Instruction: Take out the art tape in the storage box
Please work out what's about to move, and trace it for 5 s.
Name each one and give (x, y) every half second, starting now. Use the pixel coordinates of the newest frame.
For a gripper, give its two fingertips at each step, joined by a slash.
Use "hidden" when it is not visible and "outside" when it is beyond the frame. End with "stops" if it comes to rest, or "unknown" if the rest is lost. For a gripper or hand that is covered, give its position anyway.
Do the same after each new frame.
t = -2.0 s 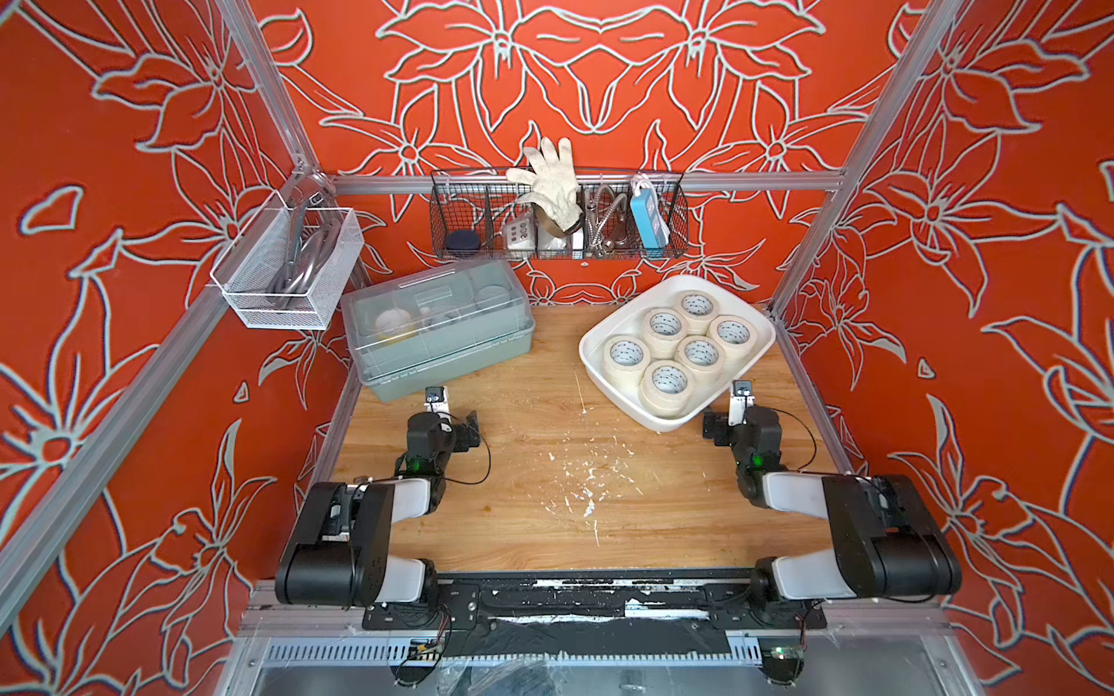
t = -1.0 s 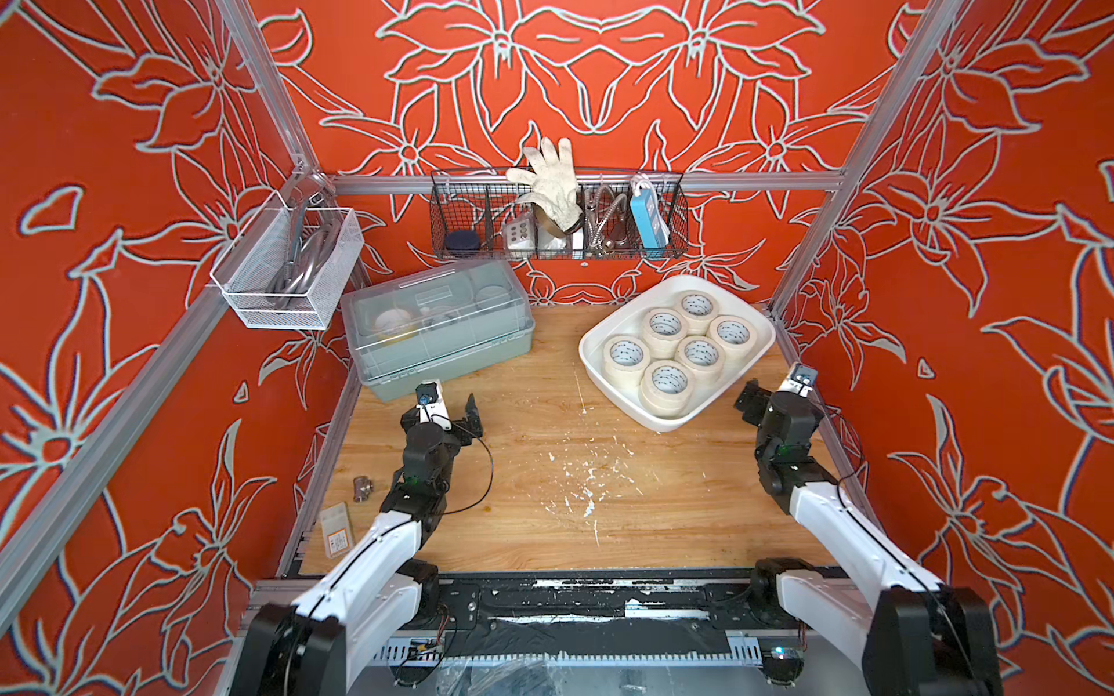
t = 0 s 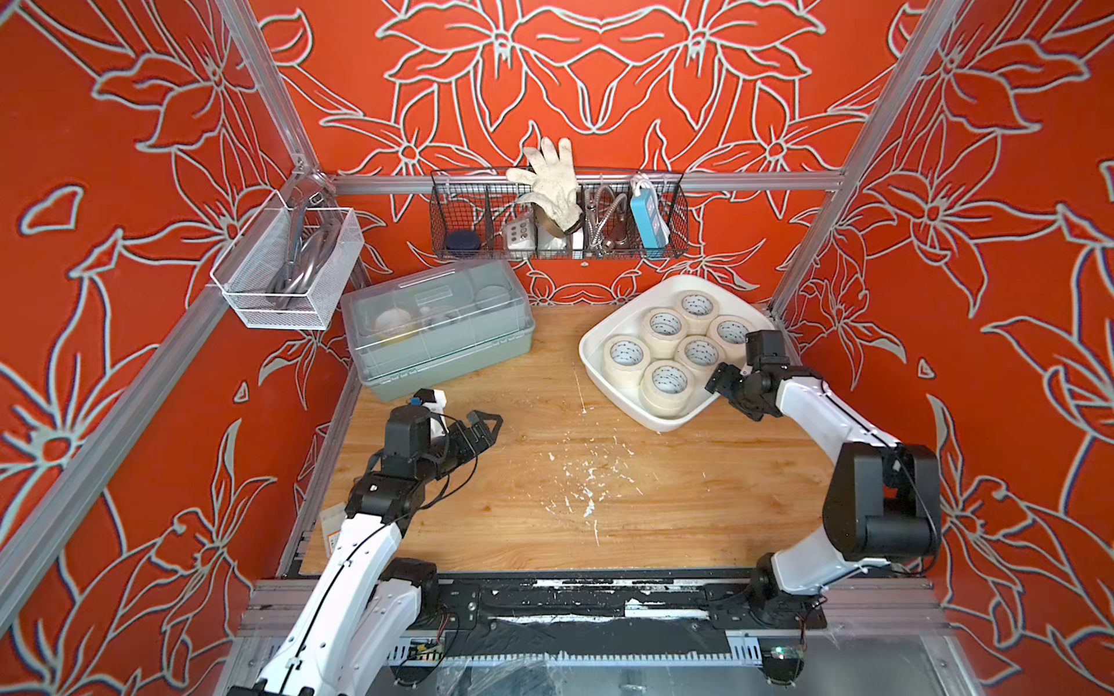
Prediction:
white plastic storage box: (677, 351) (677, 351) (672, 360) (645, 376) (637, 385) stops
cream masking tape roll: (694, 308) (694, 308) (681, 311) (642, 322) (612, 331) (602, 327) stops
cream masking tape roll: (663, 327) (663, 327) (656, 338) (627, 354) (608, 368) stops
cream masking tape roll: (700, 357) (700, 357) (700, 360) (674, 371) (658, 374) (651, 367) stops
cream masking tape roll: (731, 336) (731, 336) (722, 332) (687, 336) (658, 336) (649, 331) stops
cream masking tape roll: (627, 357) (627, 357) (628, 374) (611, 401) (608, 421) stops
cream masking tape roll: (667, 385) (667, 385) (675, 397) (665, 413) stops
robot's left gripper: (472, 442)/(501, 421) (480, 440)/(510, 424) (492, 436)/(524, 427) (504, 438)/(538, 434) stops
robot's right gripper: (710, 385)/(740, 404) (712, 390)/(724, 398) (722, 394)/(726, 397) (704, 401)/(709, 402) (696, 397)/(700, 397) (691, 386)/(697, 387) (692, 353)/(712, 360) (660, 321)/(679, 330) (623, 330)/(642, 339) (614, 331)/(631, 341) (609, 331)/(625, 341)

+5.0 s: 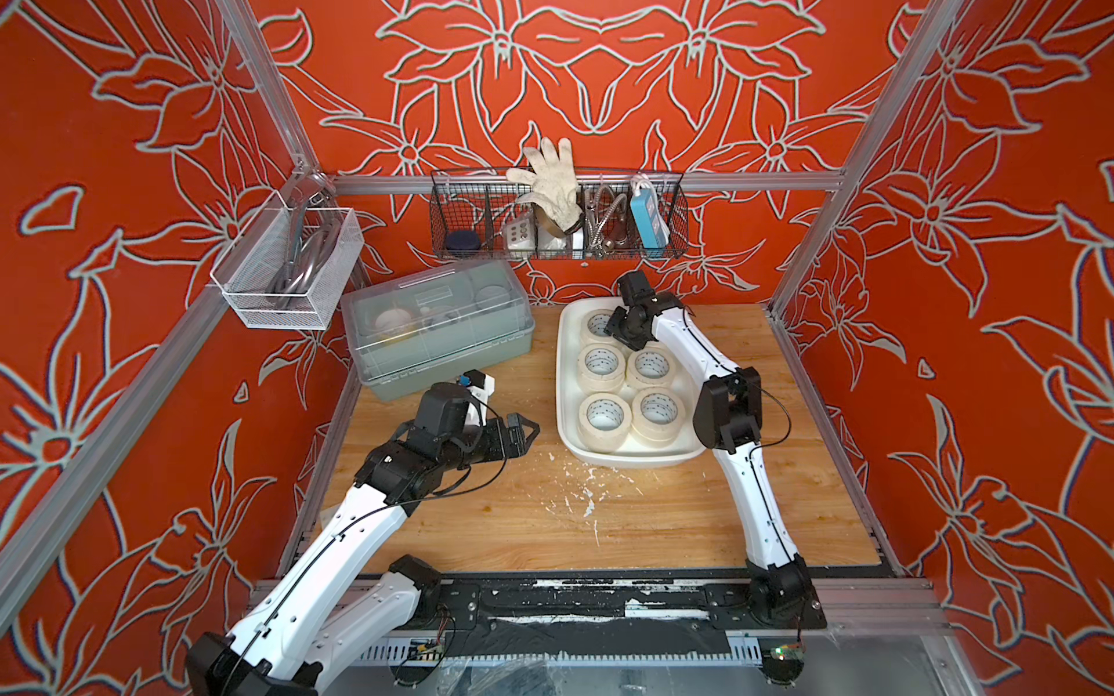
cream masking tape roll: (602, 327) (601, 329) (604, 342) (603, 367) (602, 391) (604, 402) (604, 401) (601, 398) (583, 390) (519, 383) (524, 391)
robot's left gripper: (505, 436)/(538, 430) (505, 436)/(538, 430) (506, 435)/(539, 429) (526, 411)/(561, 412) (558, 399)/(590, 406) (569, 404)/(594, 411) (572, 398)/(590, 403) (582, 396)/(591, 398) (549, 379)/(558, 379) (494, 387)/(502, 384) (501, 398)/(507, 395)
robot's right gripper: (609, 331)/(625, 341) (614, 333)/(621, 337) (625, 328)/(632, 332) (623, 352)/(631, 353) (616, 389)/(624, 388) (617, 393)/(626, 391) (619, 396)/(628, 394) (615, 395)/(632, 392) (625, 386)/(649, 380) (648, 387)/(675, 387) (661, 389)/(687, 393)

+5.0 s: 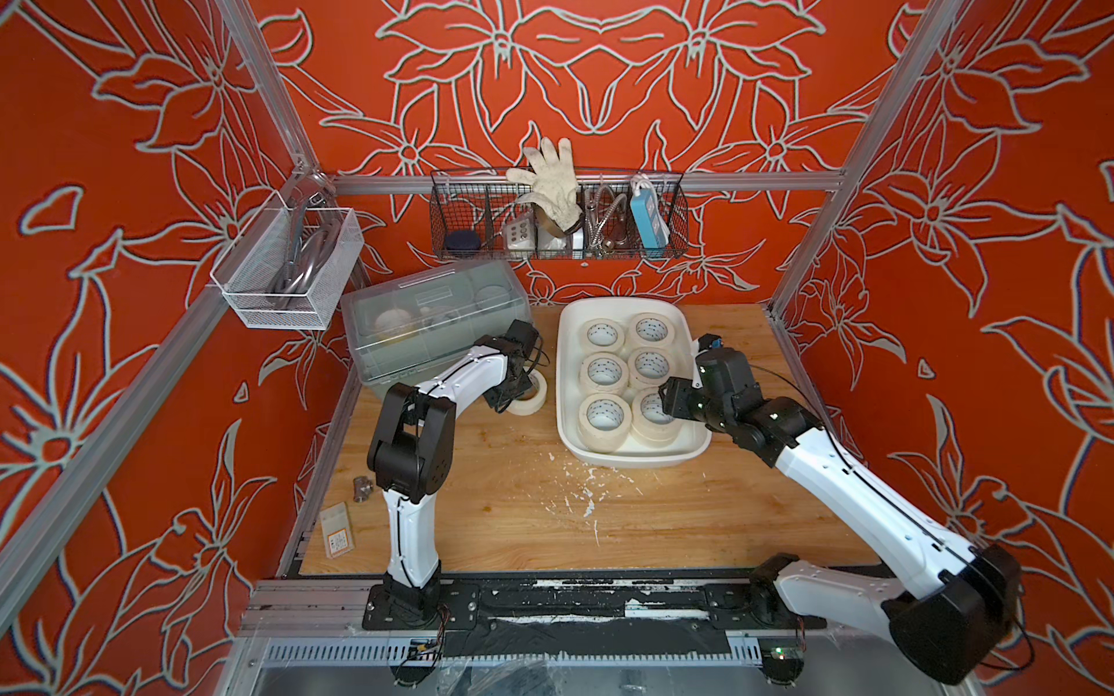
cream masking tape roll: (604, 374) (604, 374) (604, 374) (604, 374) (604, 374) (604, 374) (604, 374) (604, 374) (599, 372) (581, 375) (577, 394)
robot's left gripper: (501, 398)/(507, 395) (501, 400)/(508, 396) (500, 401)/(513, 394) (488, 386)/(515, 371) (478, 410)/(518, 392) (476, 416)/(518, 399) (471, 422)/(513, 405) (468, 421)/(511, 405) (472, 419)/(514, 405) (502, 404)/(545, 402) (519, 404)/(557, 406)
robot's right gripper: (661, 389)/(687, 393) (664, 389)/(689, 396) (666, 387)/(693, 397) (659, 387)/(686, 399) (636, 377)/(659, 389) (614, 373)/(636, 383) (614, 376)/(634, 386) (618, 378)/(626, 382) (620, 369)/(628, 371) (596, 372)/(605, 371) (594, 392)/(602, 390)

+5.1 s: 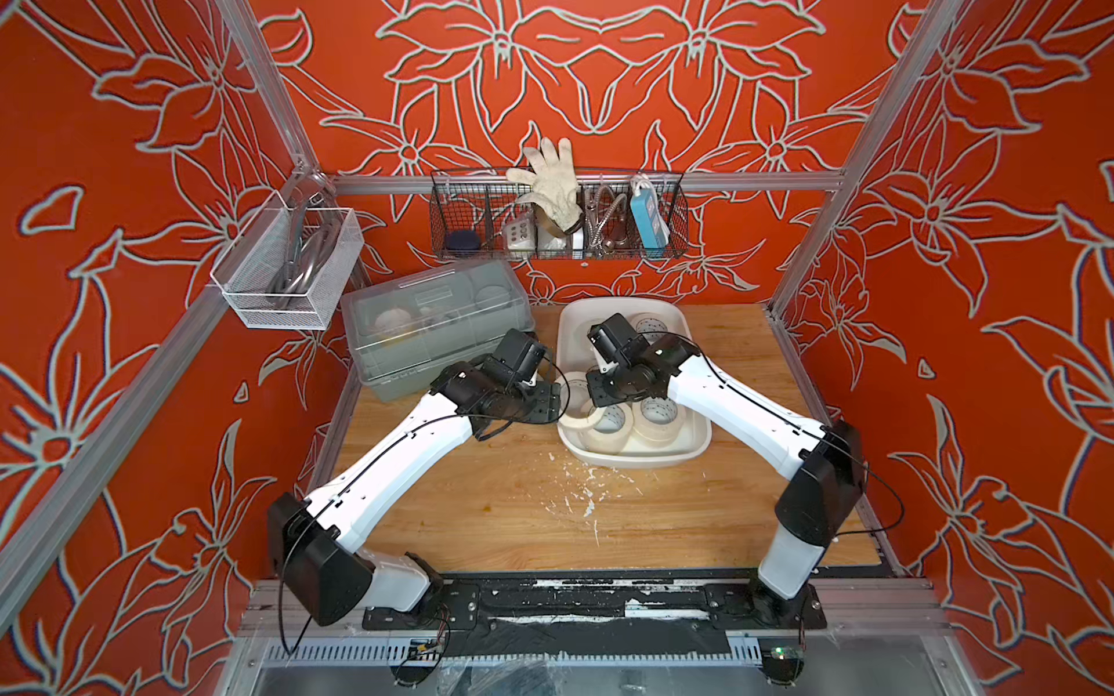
cream masking tape roll: (576, 398) (576, 399) (576, 397) (567, 378) (506, 372) (481, 387) (476, 398) (472, 395) stops
robot's left gripper: (524, 402)/(559, 405) (547, 406)/(567, 407) (554, 404)/(563, 405) (541, 379)/(550, 379) (478, 385)/(486, 381) (455, 401)/(462, 397) (455, 414)/(461, 409) (452, 410)/(458, 405) (448, 408)/(455, 403) (450, 401)/(456, 396) (450, 405)/(463, 396)
robot's right gripper: (594, 394)/(603, 392) (594, 398)/(602, 396) (589, 395)/(612, 389) (610, 392)/(640, 384) (636, 390)/(667, 386) (646, 395)/(677, 393) stops

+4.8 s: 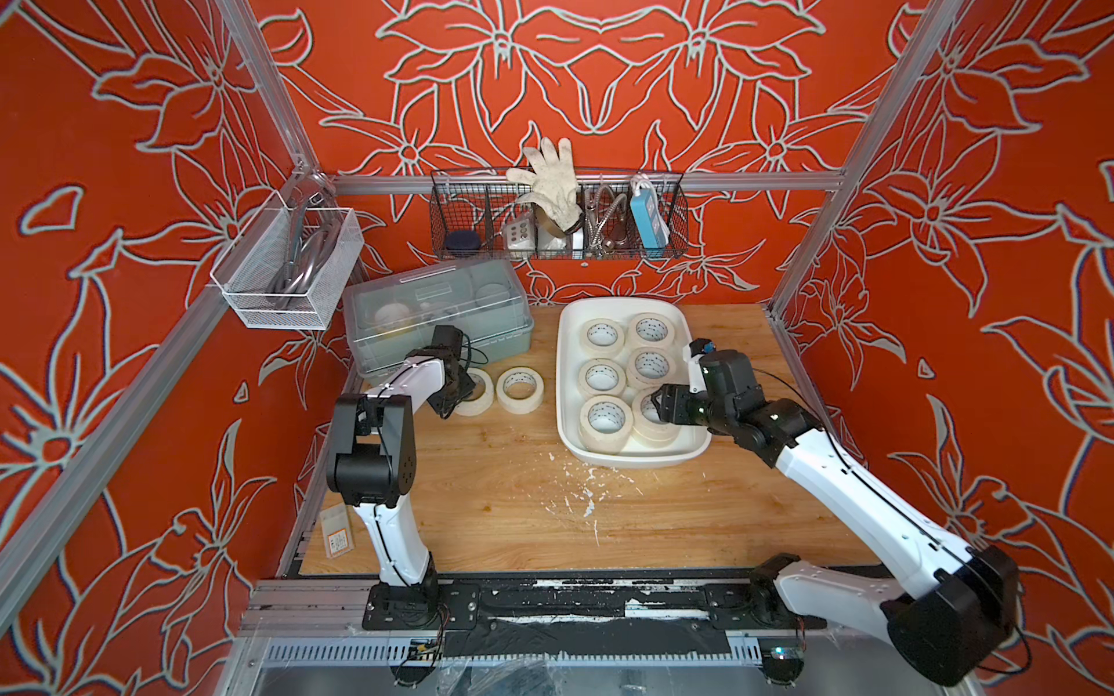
cream masking tape roll: (651, 367) (651, 367) (651, 367) (651, 367) (651, 367) (651, 367) (651, 367) (652, 363) (640, 367) (625, 389) (620, 405)
robot's left gripper: (450, 404)/(462, 396) (450, 397)/(466, 386) (465, 385)/(499, 370) (471, 390)/(516, 383) (473, 403)/(519, 399) (474, 405)/(519, 400) (477, 406)/(522, 401) (482, 407)/(526, 403) (510, 387)/(554, 388) (549, 389)/(591, 397) (571, 401)/(607, 409)
robot's right gripper: (653, 397)/(683, 398) (654, 396)/(685, 398) (664, 384)/(695, 391) (660, 357)/(687, 367) (657, 353)/(681, 362) (654, 363)/(678, 373) (658, 370)/(674, 376) (666, 370)/(673, 373) (658, 363)/(667, 364) (640, 390)/(648, 390) (636, 406)/(645, 405)

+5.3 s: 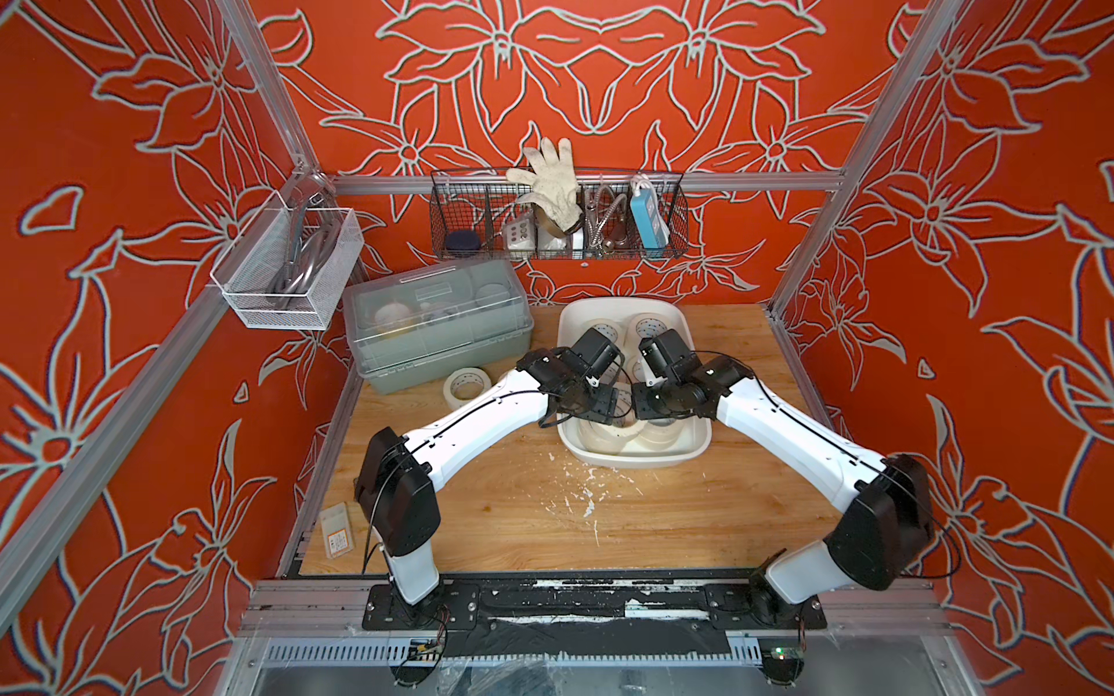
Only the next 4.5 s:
cream masking tape roll: (620, 407) (618, 410) (604, 409) (557, 410) (529, 426) stops
robot's left gripper: (579, 403)/(611, 411) (594, 408)/(604, 410) (590, 409)/(599, 411) (523, 410)/(532, 409) (501, 431)/(509, 429) (502, 436)/(509, 434) (495, 432)/(510, 427) (485, 416)/(519, 407) (470, 414)/(511, 401) (463, 421)/(505, 408)
robot's right gripper: (635, 406)/(643, 405) (635, 409)/(645, 408) (629, 397)/(654, 394) (652, 384)/(676, 385) (667, 382)/(691, 387) (670, 382)/(695, 388) (668, 376)/(694, 384) (661, 353)/(688, 366) (657, 324)/(680, 339) (656, 331)/(676, 347)

